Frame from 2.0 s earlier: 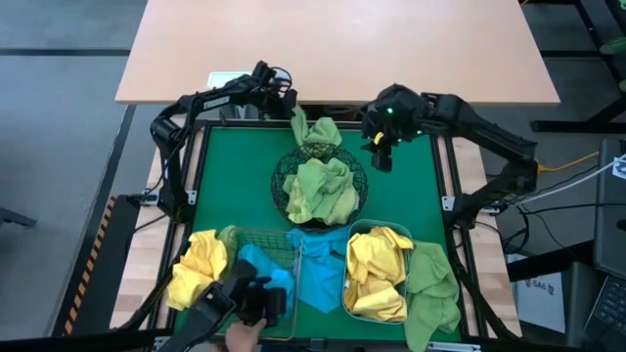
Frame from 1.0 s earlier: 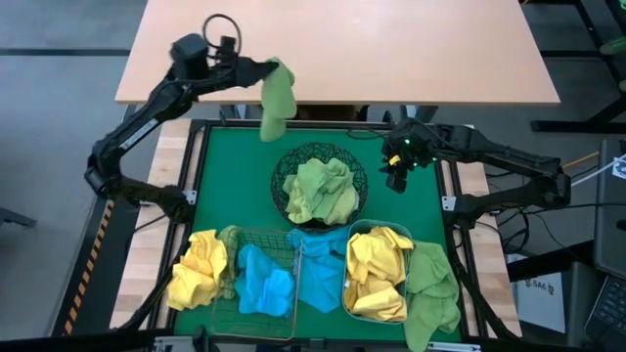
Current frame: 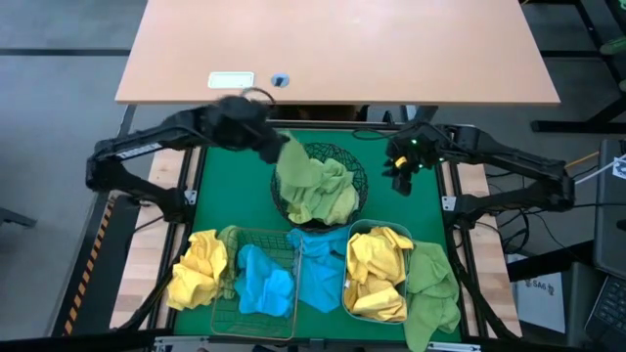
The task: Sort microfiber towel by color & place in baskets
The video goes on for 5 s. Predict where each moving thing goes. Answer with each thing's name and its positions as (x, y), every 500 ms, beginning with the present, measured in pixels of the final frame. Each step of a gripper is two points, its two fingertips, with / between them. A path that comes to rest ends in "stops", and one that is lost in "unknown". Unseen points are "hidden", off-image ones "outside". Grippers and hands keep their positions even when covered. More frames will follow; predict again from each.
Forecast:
green microfiber towel: (298, 166) (303, 191) (311, 190) stops
green microfiber towel: (429, 275) (429, 275) (429, 275) (429, 275) (429, 275) (429, 275) (429, 275) (429, 275) (429, 275) (429, 273) (427, 262)
robot's left gripper: (290, 139)/(290, 139) (311, 191)/(311, 191) (304, 207)/(304, 207) (303, 208)/(304, 209) (302, 210)/(305, 215) (302, 204)/(305, 209) (304, 210)/(306, 215) (304, 214)/(306, 219) (304, 214)/(306, 219) (308, 213)/(310, 218) (314, 211)/(316, 216)
robot's right gripper: (382, 174)/(384, 166) (388, 183)/(388, 175) (401, 221)/(399, 213) (420, 248)/(420, 239) (429, 272)/(428, 262) (429, 279)/(428, 269) (430, 293)/(429, 283) (422, 293)/(421, 284) (420, 288)/(420, 286) (429, 275)/(429, 274) (418, 243)/(418, 242)

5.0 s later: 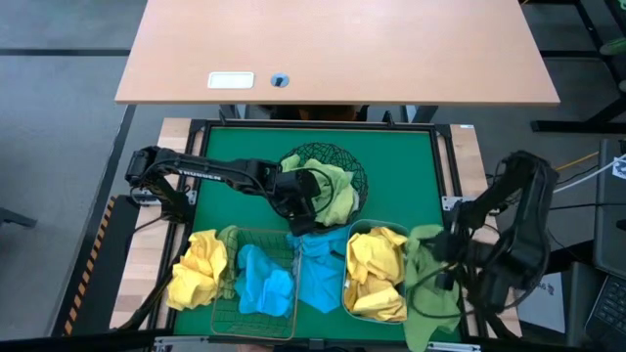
green microfiber towel: (427, 262) (419, 218) (408, 176) (375, 177) (342, 178) (316, 184) (310, 188) stops
robot's left gripper: (314, 211)/(316, 216) (320, 210)/(322, 215) (320, 210)/(322, 215) (329, 202)/(330, 208) (322, 191)/(322, 198) (289, 184)/(288, 192) (249, 177)/(250, 184) (231, 203)/(232, 209) (221, 214)/(224, 219) (219, 217)/(222, 226) (214, 227)/(216, 238)
robot's right gripper: (418, 243)/(418, 242) (434, 189)/(434, 189) (463, 143)/(463, 143) (416, 149)/(416, 149) (346, 134)/(346, 134) (311, 163)/(311, 163) (308, 187)/(308, 187) (310, 195)/(310, 195) stops

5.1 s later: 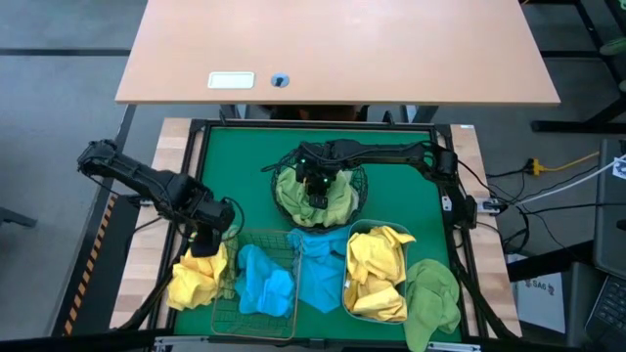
yellow microfiber towel: (199, 268) (199, 268) (199, 269) (199, 270) (199, 270) (199, 270) (200, 267) (209, 245) (240, 203) (259, 186) (272, 178)
yellow microfiber towel: (193, 277) (193, 277) (193, 277) (193, 277) (193, 277) (193, 277) (193, 277) (193, 265) stops
robot's left gripper: (213, 230)/(214, 241) (218, 243)/(216, 254) (222, 243)/(219, 255) (227, 244)/(225, 254) (226, 249)/(226, 250) (226, 249)/(226, 249) (225, 240)/(225, 240) (242, 215)/(242, 215) (252, 175)/(252, 175) (265, 154)/(265, 154) (270, 148)/(270, 148)
robot's right gripper: (310, 195)/(310, 194) (310, 195)/(310, 194) (310, 195)/(310, 194) (310, 196)/(310, 194) (310, 195)/(310, 194) (309, 196)/(310, 190) (310, 188)/(310, 181) (311, 179)/(311, 172) (302, 172)/(302, 165) (288, 163)/(288, 156) (291, 183)/(287, 176)

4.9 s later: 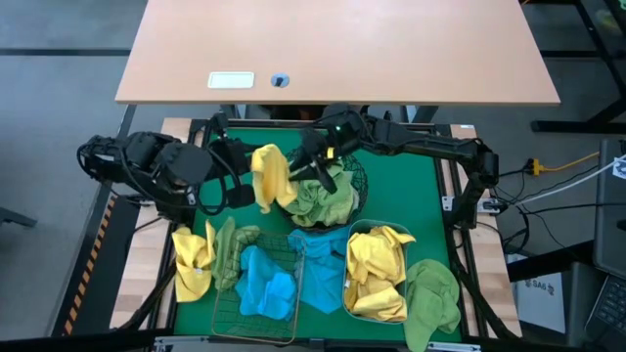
yellow microfiber towel: (272, 177) (274, 181) (279, 183) (284, 196) (287, 199) (310, 195) (356, 218) (387, 242) (375, 250) (367, 258) (373, 258)
robot's left gripper: (270, 148)/(270, 148) (274, 154)/(274, 154) (277, 155)/(277, 155) (299, 157)/(299, 157) (302, 159)/(302, 159) (300, 160)/(302, 169) (299, 160)/(302, 170) (299, 160)/(302, 170) (299, 160)/(302, 170) (301, 166)/(303, 176) (301, 166)/(303, 176)
robot's right gripper: (289, 180)/(287, 172) (290, 181)/(287, 173) (288, 195)/(281, 179) (279, 206)/(272, 188) (276, 198)/(276, 197) (310, 194)/(310, 194) (367, 203)/(367, 203) (401, 238)/(401, 238) (383, 249)/(383, 249) (378, 278)/(378, 278) (373, 268)/(373, 268)

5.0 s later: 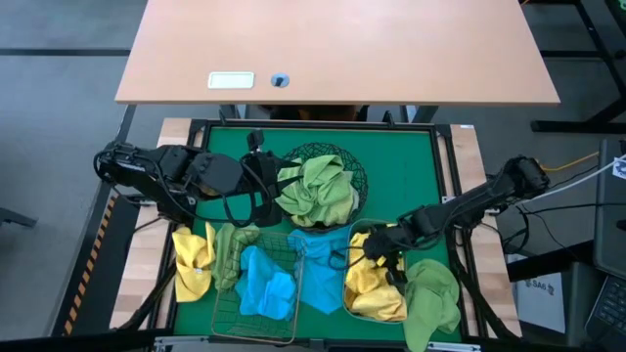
robot's left gripper: (301, 166)/(303, 176) (300, 166)/(302, 176) (261, 184)/(264, 192) (235, 204)/(238, 211) (223, 211)/(226, 215) (224, 225)/(227, 228) (224, 224)/(227, 227) (229, 226)/(233, 230) (232, 228)/(232, 229) (231, 226)/(231, 226) (231, 223)/(231, 223)
robot's right gripper: (373, 268)/(373, 268) (374, 264)/(373, 263) (374, 269)/(372, 261) (375, 271)/(372, 260) (375, 271)/(372, 260) (375, 271)/(372, 260) (375, 271)/(372, 260) (375, 271)/(372, 260) (375, 274)/(372, 263) (379, 271)/(377, 259) (385, 258)/(384, 245)

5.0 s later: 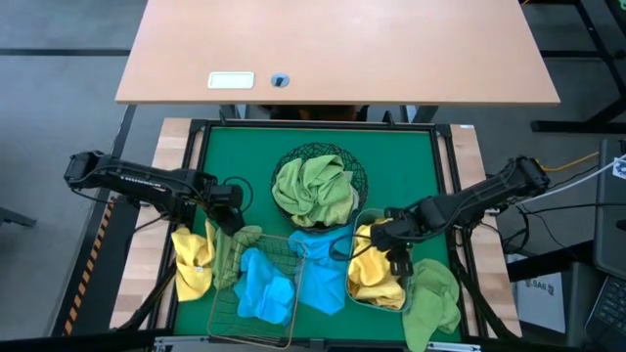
green microfiber towel: (231, 251) (231, 251) (231, 251) (231, 251) (231, 251) (231, 251) (231, 251) (237, 222) (245, 186) (257, 158) (287, 163)
robot's left gripper: (231, 223)/(231, 223) (232, 222)/(232, 222) (232, 221)/(232, 221) (233, 221)/(233, 221) (233, 221)/(233, 221) (233, 221)/(233, 221) (233, 221)/(233, 221) (233, 207)/(233, 207) (243, 170)/(243, 170) (250, 115)/(250, 115) (278, 94)/(278, 94)
robot's right gripper: (385, 258)/(384, 245) (399, 274)/(397, 262) (398, 229)/(397, 216) (392, 270)/(386, 257) (392, 271)/(387, 258) (392, 257)/(386, 233) (403, 249)/(393, 222) (404, 229)/(397, 201) stops

